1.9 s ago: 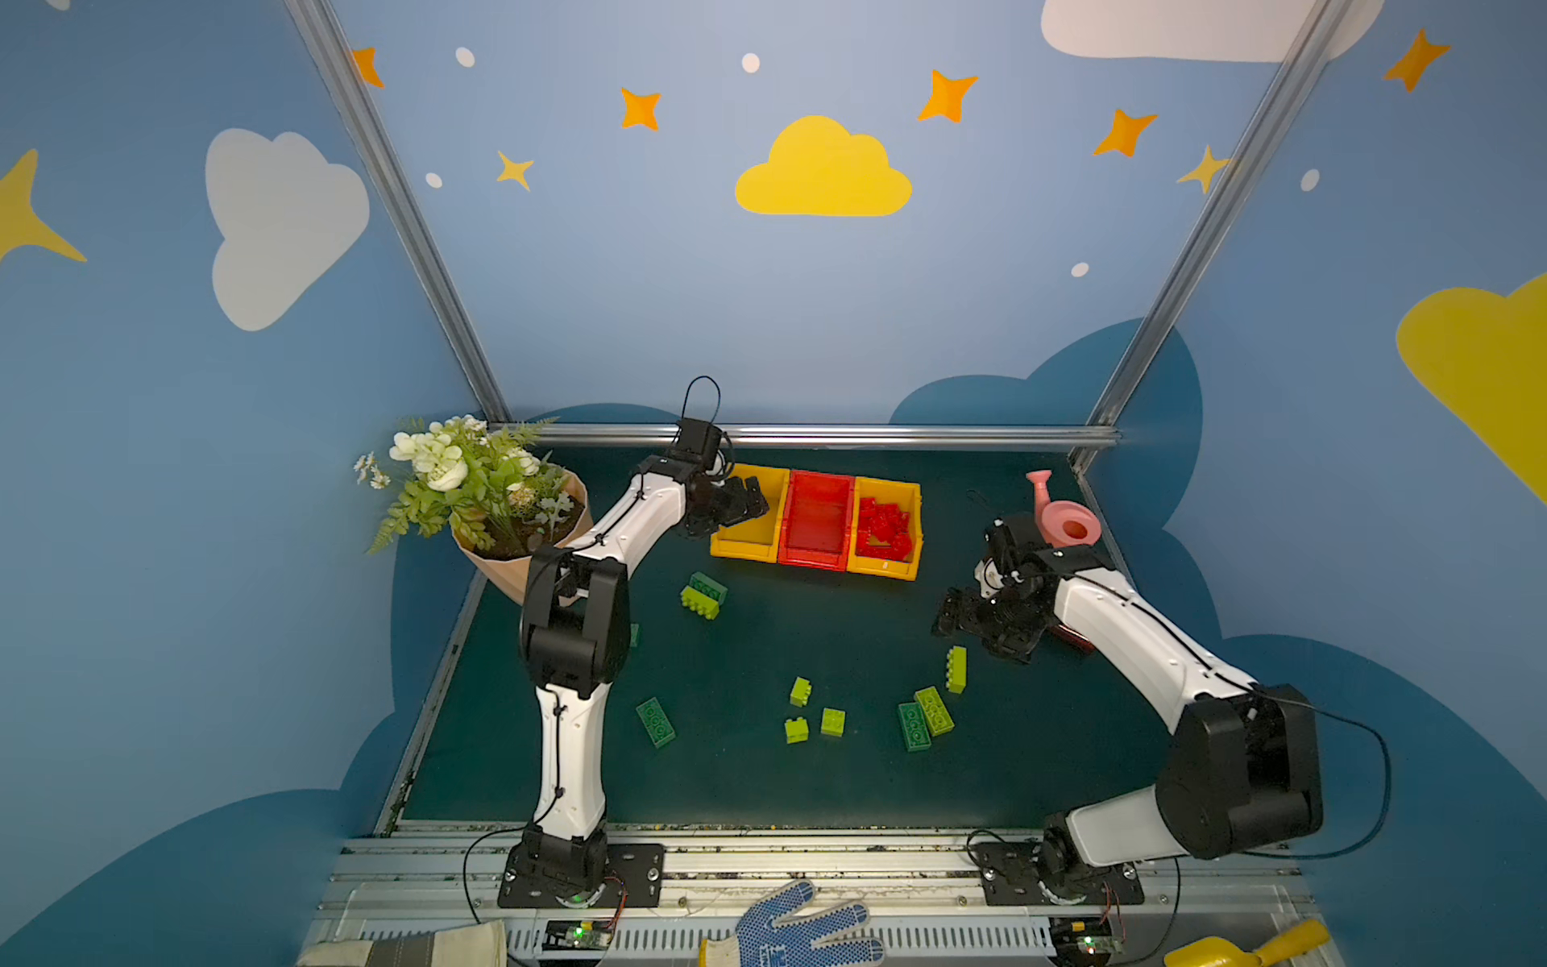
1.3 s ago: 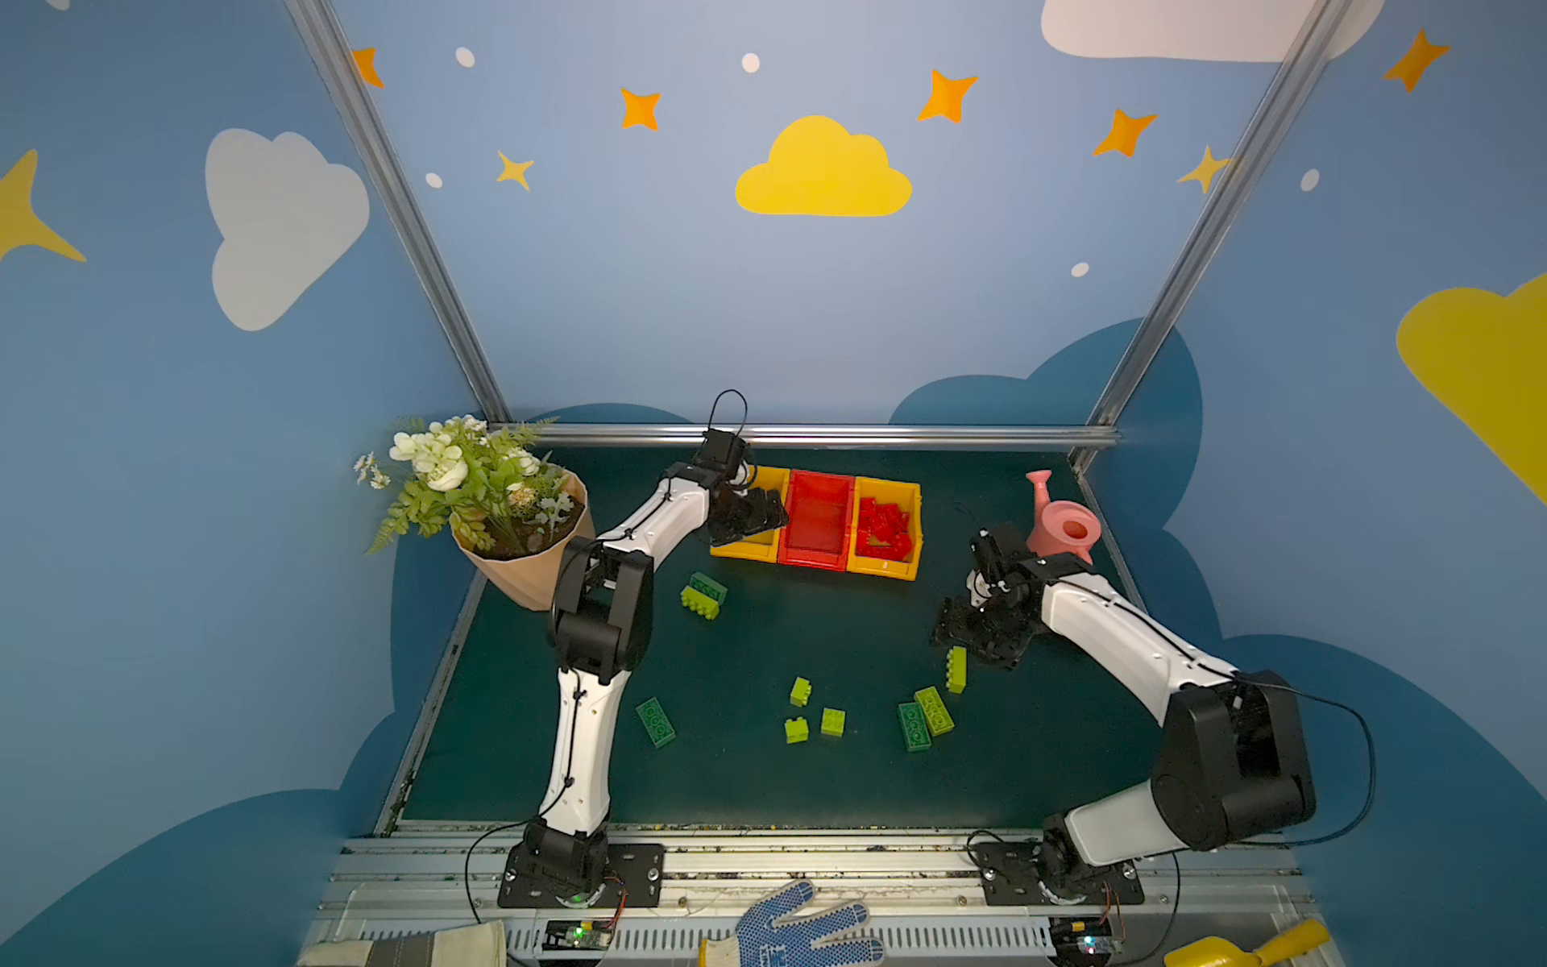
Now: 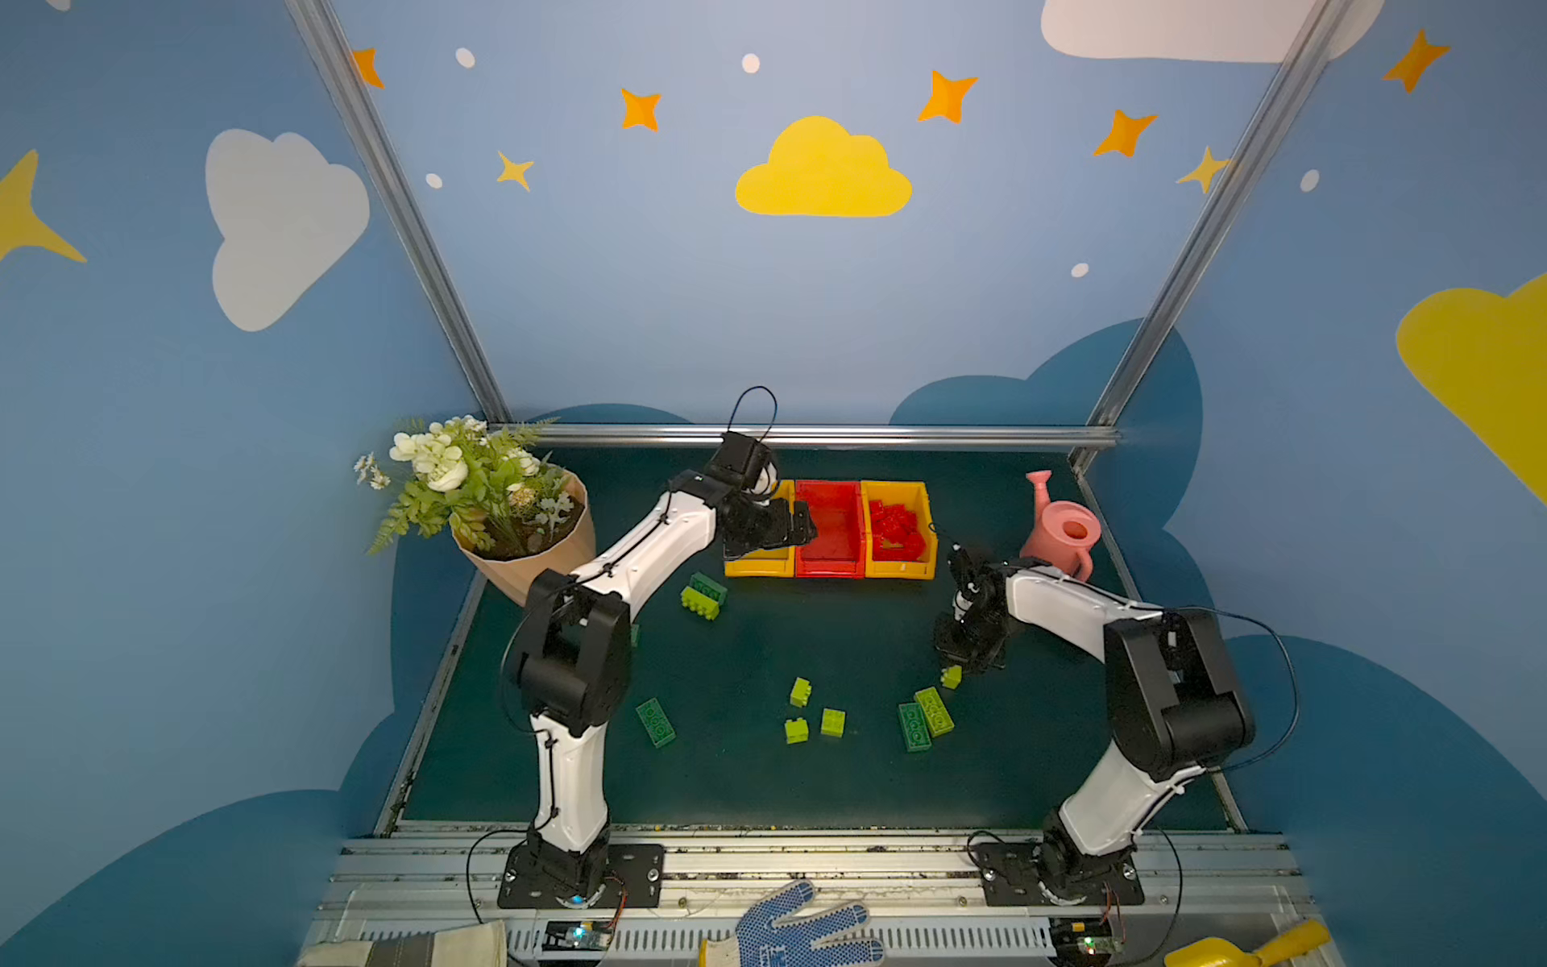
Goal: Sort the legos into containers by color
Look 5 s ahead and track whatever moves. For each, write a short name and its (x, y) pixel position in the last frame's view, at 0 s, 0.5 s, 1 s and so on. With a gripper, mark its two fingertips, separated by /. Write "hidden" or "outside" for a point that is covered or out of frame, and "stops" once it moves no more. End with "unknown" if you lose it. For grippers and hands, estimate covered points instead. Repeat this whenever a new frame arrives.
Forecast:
long lime green brick: (955, 670) (905, 618) (855, 566) (815, 525) stops
long lime green brick: (933, 711) (933, 711) (933, 711) (933, 711) (933, 711) (933, 711) (933, 711) (931, 710) (923, 697) (887, 613) (848, 532)
left gripper: (815, 537)/(807, 510) (773, 542)/(763, 515) (732, 547)/(719, 520) (706, 554)/(693, 527) (744, 566)/(736, 537) (782, 578)/(779, 547) (799, 584)/(800, 552) (792, 580)/(791, 548) (790, 575)/(782, 544) (783, 572)/(771, 540) (742, 561)/(730, 532)
right gripper: (943, 658)/(972, 667) (905, 609)/(924, 605) (867, 561)/(877, 543) (841, 533)/(847, 509) (867, 590)/(887, 588) (893, 646)/(928, 668) (910, 682)/(952, 718) (913, 689)/(949, 719) (911, 685)/(938, 706) (875, 602)/(903, 618) (839, 527)/(858, 537)

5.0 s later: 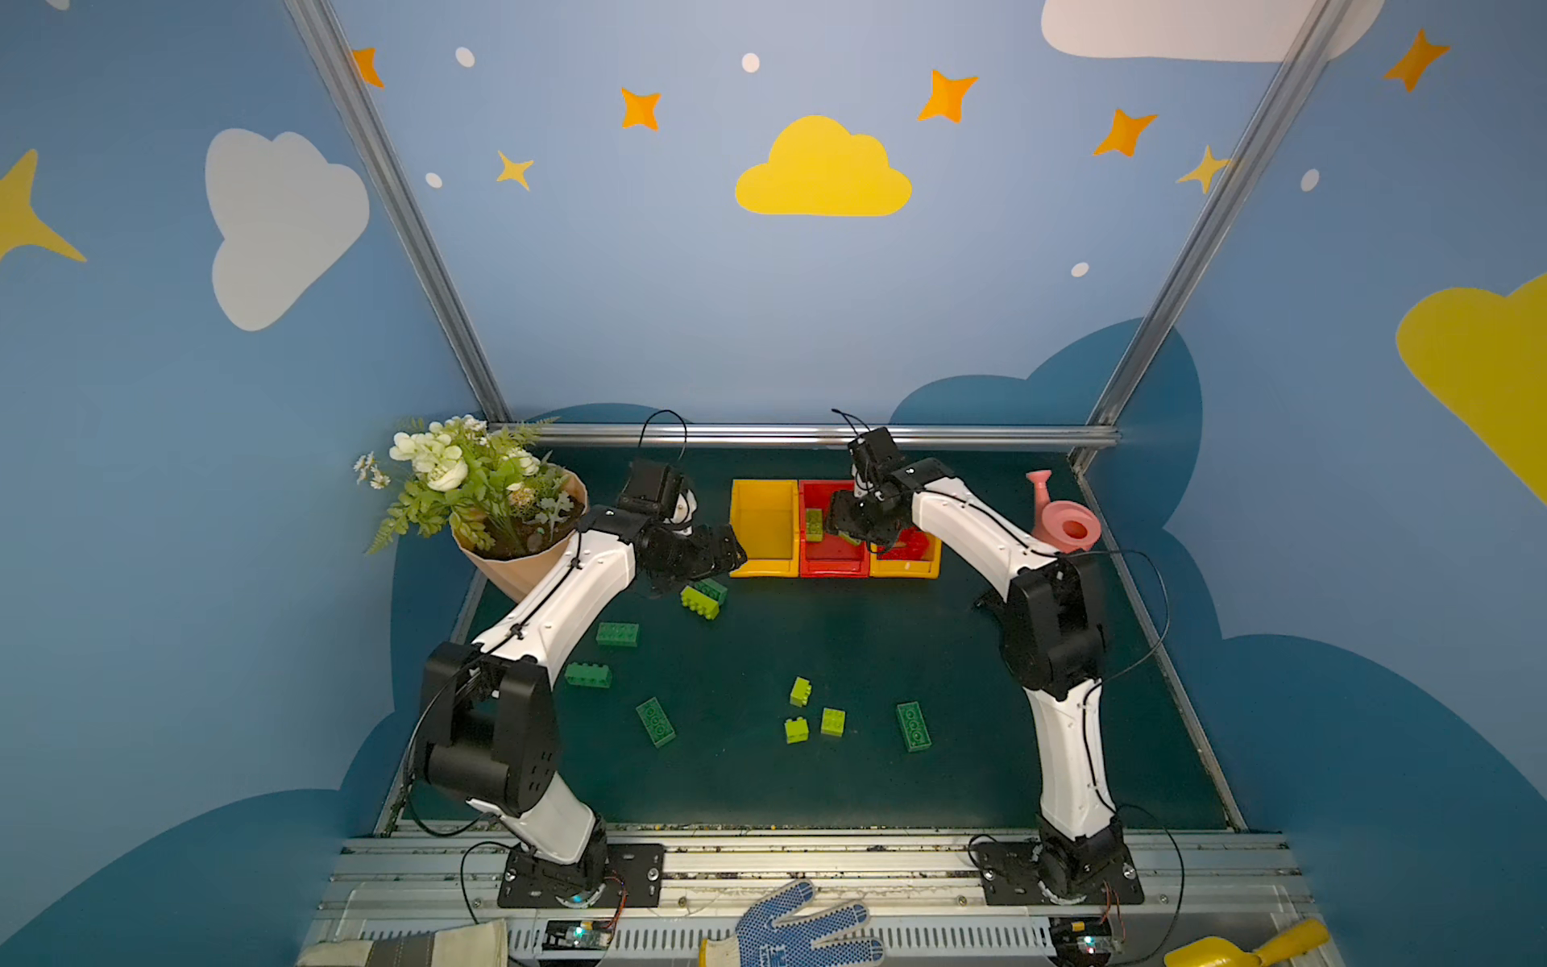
small lime green brick: (800, 691) (800, 691) (800, 691) hidden hidden hidden hidden hidden (831, 541) stops
left gripper: (742, 561)/(730, 532) (742, 561)/(730, 532) (800, 645)/(803, 614) (791, 690)/(821, 683) (789, 707)/(821, 708) (800, 659)/(824, 659) (815, 581)/(839, 581) (814, 544)/(839, 544) (811, 518)/(839, 517) (799, 547)/(836, 544) (777, 622)/(817, 622)
right gripper: (839, 527)/(858, 537) (822, 505)/(846, 520) (880, 539)/(890, 510) (930, 601)/(941, 571) (955, 631)/(969, 600) (961, 628)/(975, 596) (968, 622)/(981, 591) (969, 607)/(980, 576) (969, 593)/(979, 561) (966, 597)/(977, 565) (957, 615)/(972, 584)

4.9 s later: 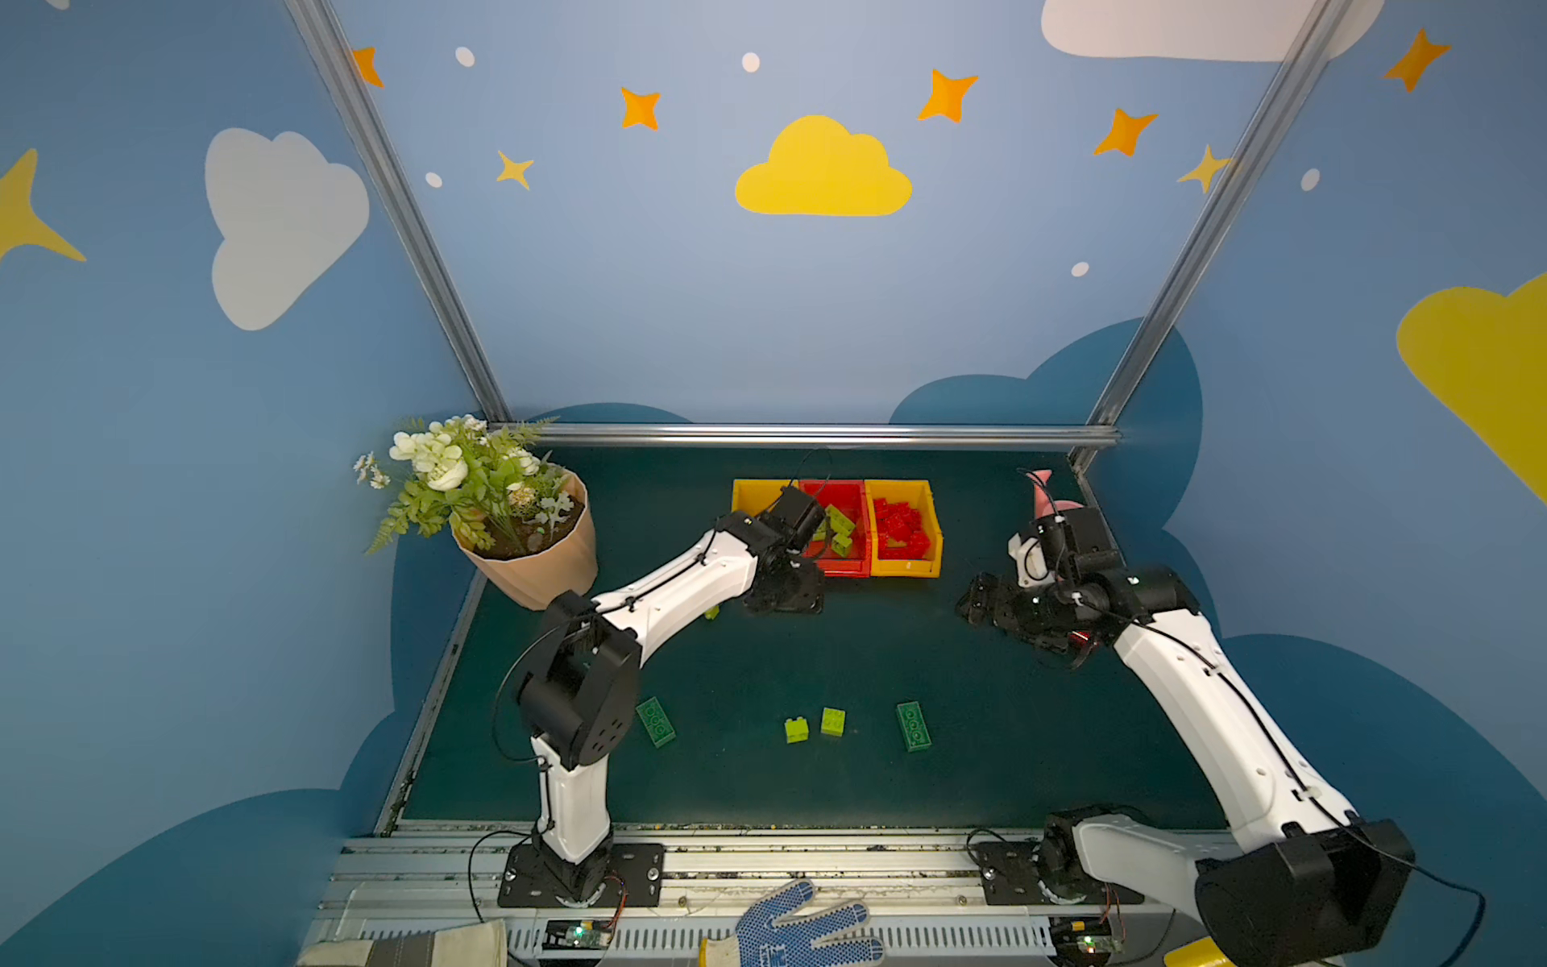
small lime green brick: (795, 730) (795, 730) (795, 730) hidden (795, 720) (795, 718) (795, 714) (794, 713) (791, 713) (795, 658) (822, 534)
left gripper: (778, 607)/(817, 607) (775, 700)/(817, 701) (781, 727)/(821, 730) (784, 733)/(813, 733) (785, 716)/(816, 716) (781, 703)/(813, 704) (773, 692)/(807, 694) (774, 697)/(806, 698) (777, 708)/(807, 708) (783, 655)/(809, 655) (810, 519)/(836, 517)

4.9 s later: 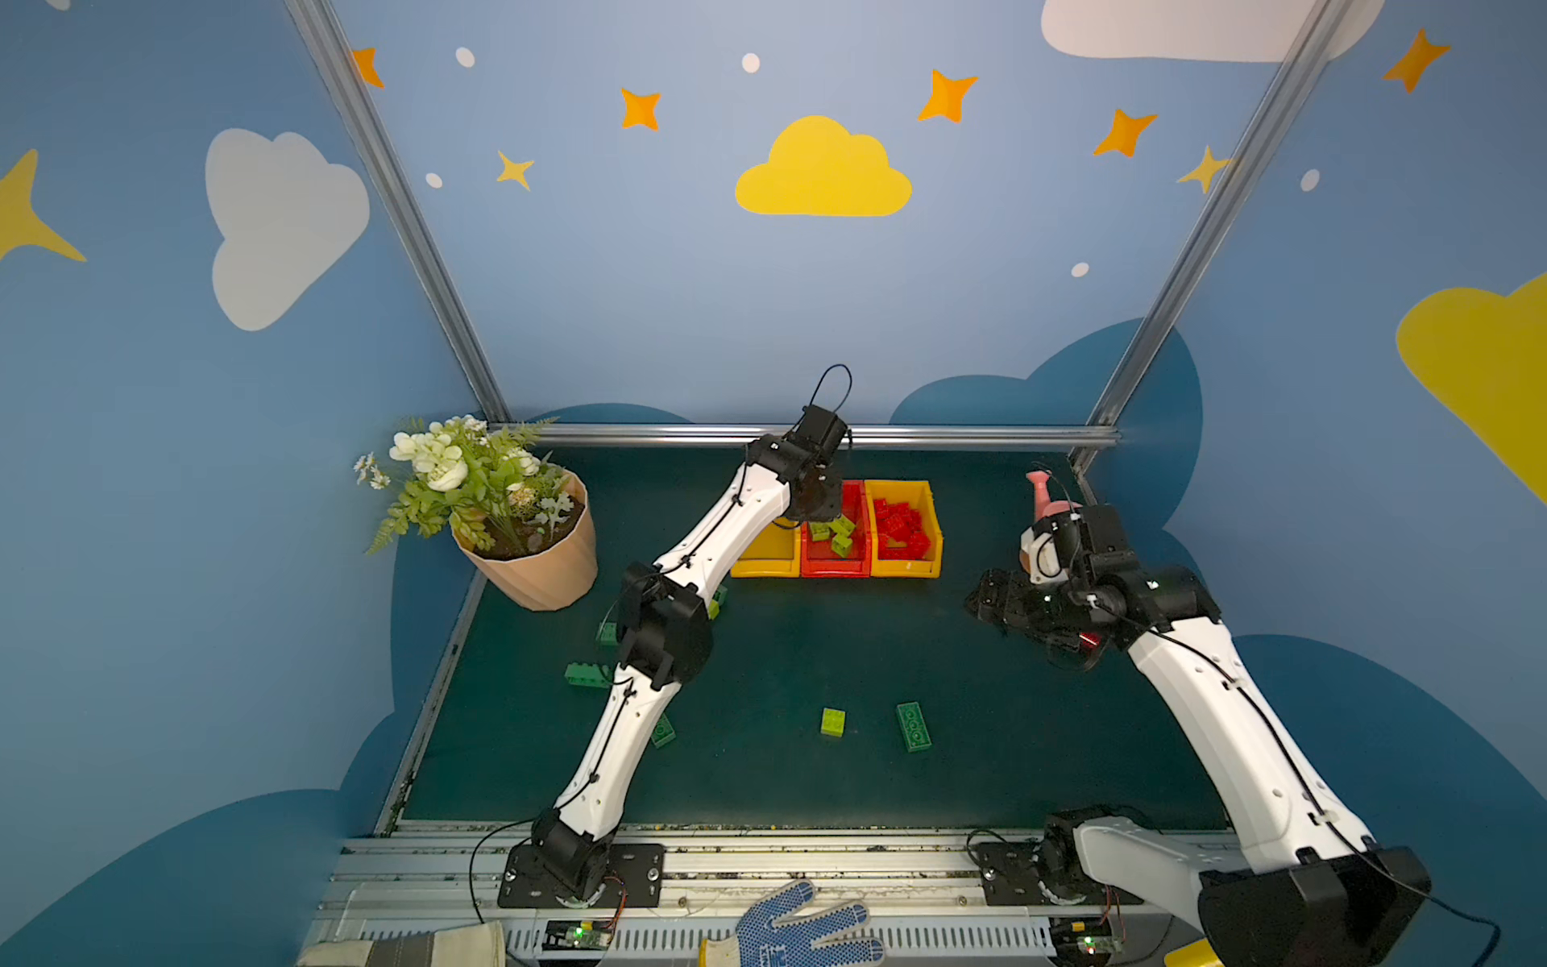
small lime green brick: (834, 720) (834, 720) (834, 720) (834, 720) (834, 721) (831, 719) (827, 700) (847, 566) (846, 538) (833, 534) (829, 534)
left gripper: (810, 520)/(834, 520) (815, 513)/(851, 503) (761, 563)/(777, 545) (707, 614)/(704, 587) (675, 657)/(663, 623) (684, 664)/(672, 630) (693, 658)/(686, 624) (705, 619)/(698, 583) (699, 610)/(692, 573) (699, 608)/(693, 577) (710, 602)/(714, 574)
right gripper: (972, 612)/(986, 580) (981, 619)/(996, 585) (920, 660)/(927, 623) (858, 701)/(859, 661) (823, 722)/(824, 689) (812, 712)/(848, 714) (812, 693)/(844, 695) (833, 563)/(862, 565) (832, 531)/(861, 533) (822, 521)/(856, 522) (852, 541)/(861, 510)

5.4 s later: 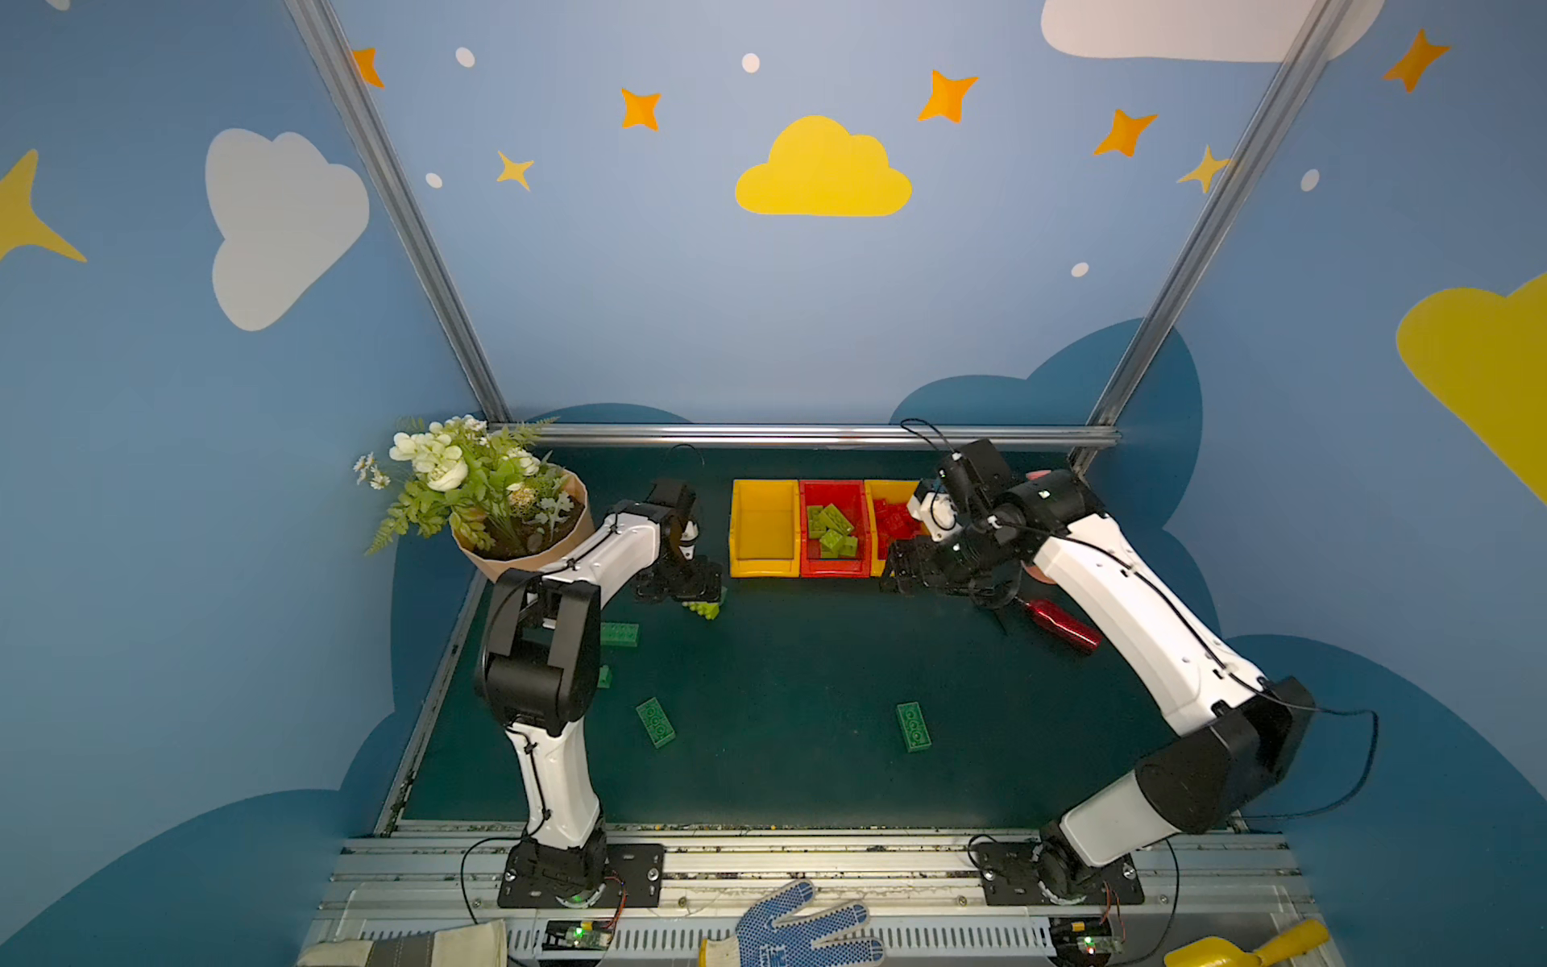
long lime green brick: (699, 602) (699, 603) (704, 608) (711, 616) hidden hidden (840, 544) stops
left gripper: (706, 600)/(720, 580) (699, 607)/(725, 596) (699, 611)/(721, 603) (704, 617)/(727, 611) (771, 559)/(789, 547) (810, 526)/(833, 512) (823, 513)/(854, 501) (780, 530)/(801, 513) (684, 598)/(716, 576) (684, 602)/(718, 580) (691, 605)/(719, 589)
right gripper: (887, 583)/(897, 551) (916, 615)/(928, 580) (933, 620)/(945, 582) (941, 627)/(954, 588) (957, 650)/(971, 609) (979, 671)/(993, 631) (995, 683)/(1009, 644) (969, 658)/(981, 618) (951, 649)/(968, 612) (959, 655)/(976, 614) (962, 657)/(976, 616)

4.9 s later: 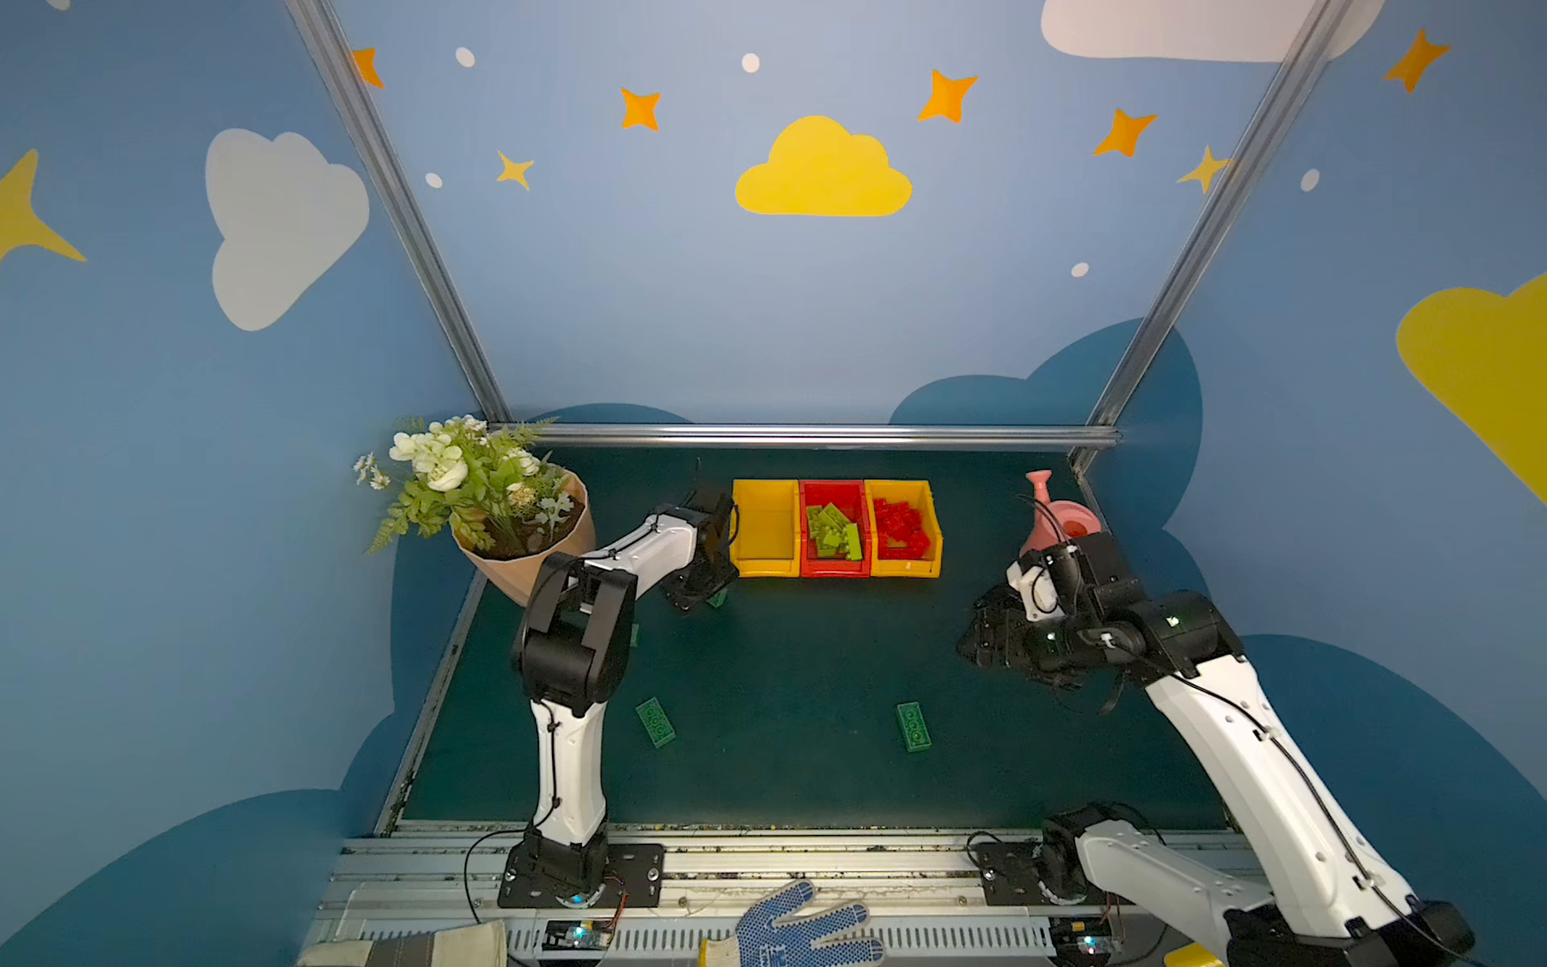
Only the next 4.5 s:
dark green brick: (708, 592) (700, 604) hidden hidden hidden (754, 529) stops
dark green brick: (616, 633) (616, 633) hidden (616, 633) (616, 633) (616, 633) (619, 633) (635, 629) (651, 624) (667, 619)
left gripper: (691, 604)/(720, 587) (685, 606)/(712, 598) (729, 529)/(753, 516) (749, 520)/(774, 511) (714, 541)/(746, 526) (638, 600)/(677, 573) (597, 658)/(631, 631) (616, 646)/(647, 622) (634, 635)/(663, 613) (653, 624)/(679, 604)
right gripper: (962, 658)/(976, 616) (958, 654)/(975, 612) (967, 659)/(982, 617) (979, 672)/(995, 632) (964, 659)/(981, 622) (938, 638)/(955, 604) (890, 621)/(911, 587) stops

